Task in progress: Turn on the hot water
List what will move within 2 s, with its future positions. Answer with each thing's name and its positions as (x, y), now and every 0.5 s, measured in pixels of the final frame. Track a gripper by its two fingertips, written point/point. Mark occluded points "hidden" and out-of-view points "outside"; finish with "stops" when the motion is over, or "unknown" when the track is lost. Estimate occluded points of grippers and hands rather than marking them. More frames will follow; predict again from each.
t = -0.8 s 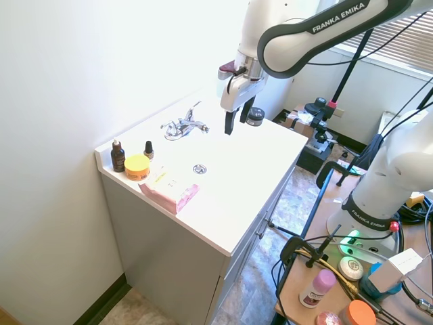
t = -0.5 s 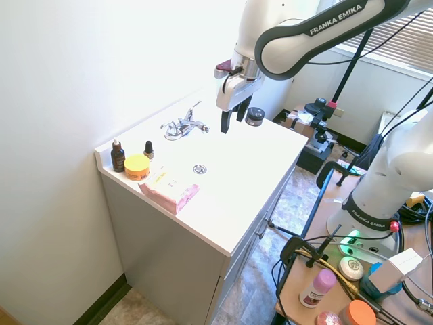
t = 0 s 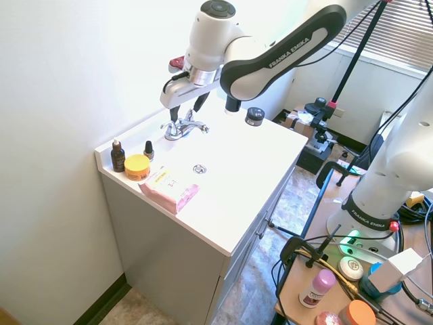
robot gripper: (175, 122)/(196, 111) (157, 122)/(178, 110) (165, 124)/(187, 113) (175, 127)/(196, 116) (183, 129)/(204, 118)

